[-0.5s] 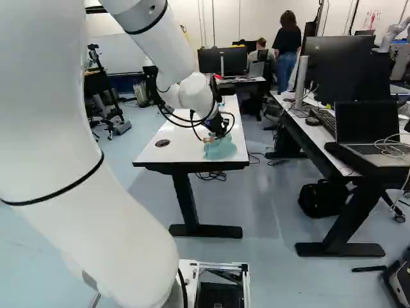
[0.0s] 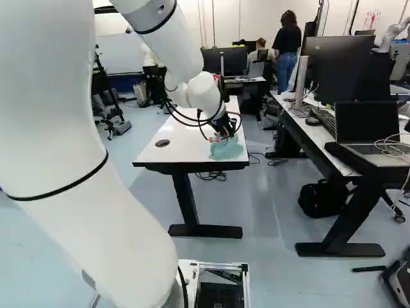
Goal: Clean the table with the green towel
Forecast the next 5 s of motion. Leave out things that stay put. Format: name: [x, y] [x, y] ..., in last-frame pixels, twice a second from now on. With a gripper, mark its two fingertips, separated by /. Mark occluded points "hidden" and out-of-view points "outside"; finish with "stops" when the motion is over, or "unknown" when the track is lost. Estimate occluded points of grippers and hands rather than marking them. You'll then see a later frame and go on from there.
robot's right gripper: [231, 137]/[233, 137] [222, 136]/[242, 137] [211, 131]/[238, 132] [200, 131]/[227, 131] [189, 133]/[216, 131] [178, 134]/[206, 131] [178, 134]/[205, 131] [177, 136]/[204, 133] [177, 138]/[204, 136] [176, 141]/[203, 140] [176, 144]/[203, 144]

